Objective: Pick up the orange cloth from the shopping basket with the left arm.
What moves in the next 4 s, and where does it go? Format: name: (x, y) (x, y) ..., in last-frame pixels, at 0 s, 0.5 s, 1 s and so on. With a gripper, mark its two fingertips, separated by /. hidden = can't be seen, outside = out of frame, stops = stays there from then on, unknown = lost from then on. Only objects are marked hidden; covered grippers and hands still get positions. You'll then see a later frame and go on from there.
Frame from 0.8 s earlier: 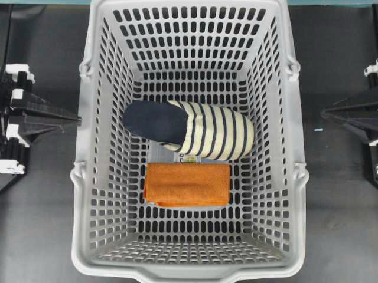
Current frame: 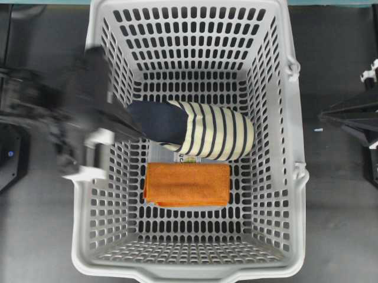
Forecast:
orange cloth: (187, 185) (187, 185) (187, 185) (187, 185) (186, 184) (183, 171) (179, 153) (178, 144) (178, 142)
left gripper: (141, 130)/(139, 135) (163, 139)/(158, 176) (174, 155)/(172, 200) (176, 163)/(175, 204) (174, 170)/(173, 192) (169, 159)/(167, 171) (163, 138)/(161, 151) (160, 129)/(158, 142) (159, 127)/(158, 140)

